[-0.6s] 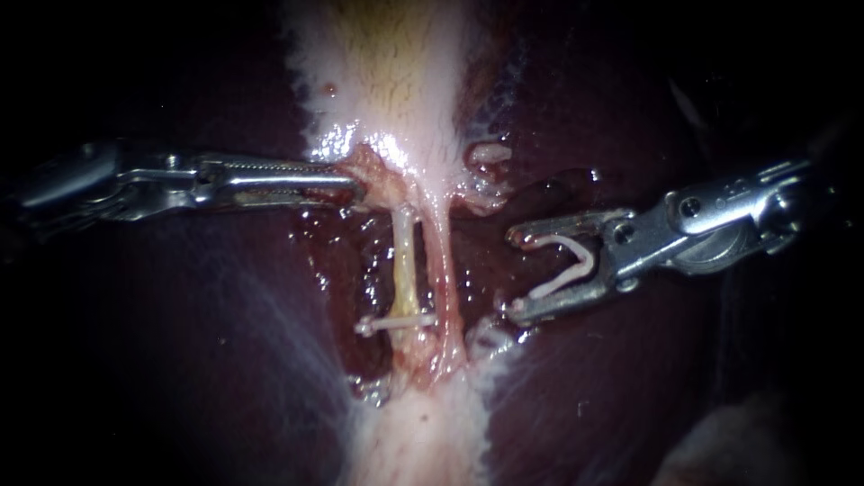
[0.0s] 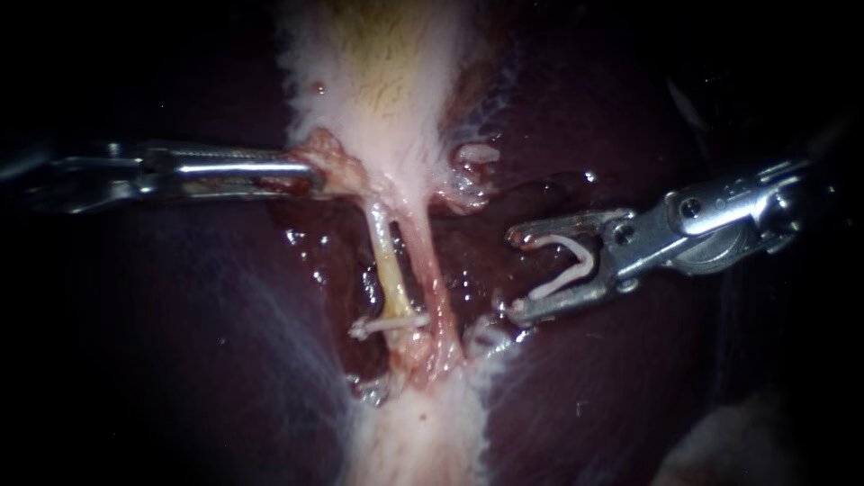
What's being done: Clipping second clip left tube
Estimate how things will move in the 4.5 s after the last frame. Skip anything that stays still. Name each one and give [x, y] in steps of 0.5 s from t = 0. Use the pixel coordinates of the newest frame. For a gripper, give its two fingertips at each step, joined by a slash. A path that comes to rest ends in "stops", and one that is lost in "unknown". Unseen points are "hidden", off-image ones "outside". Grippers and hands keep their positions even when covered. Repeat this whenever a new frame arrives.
white surgical clip: [560, 265] [518, 277] [476, 289] [450, 291] [428, 289] [384, 307] [366, 340] [358, 375] [354, 375] [348, 360]
closed white surgical clip: [389, 324] [384, 323] [379, 322] [375, 321] [372, 320] [369, 324] [361, 344] [353, 370] [351, 378] hidden
gallbladder tissue: [374, 92] [370, 93] [365, 94] [365, 96] [365, 97] [364, 98] [362, 101] stops
yellowish duct tube: [389, 277] [381, 276] [374, 274] [372, 274] [370, 273] [367, 274] [359, 286] [353, 303] [355, 306] [362, 300]
left gripper: [323, 171]/[317, 190] [310, 168]/[304, 187] [297, 165]/[291, 183] stops
right gripper: [510, 235]/[512, 315] [469, 245]/[468, 326] [428, 256]/[425, 337] [407, 259]/[401, 337] [391, 262]/[382, 335] [351, 281]/[342, 352] [321, 314]/[319, 387] [304, 350]/[307, 426] [300, 360]/[304, 414] [300, 358]/[301, 378]

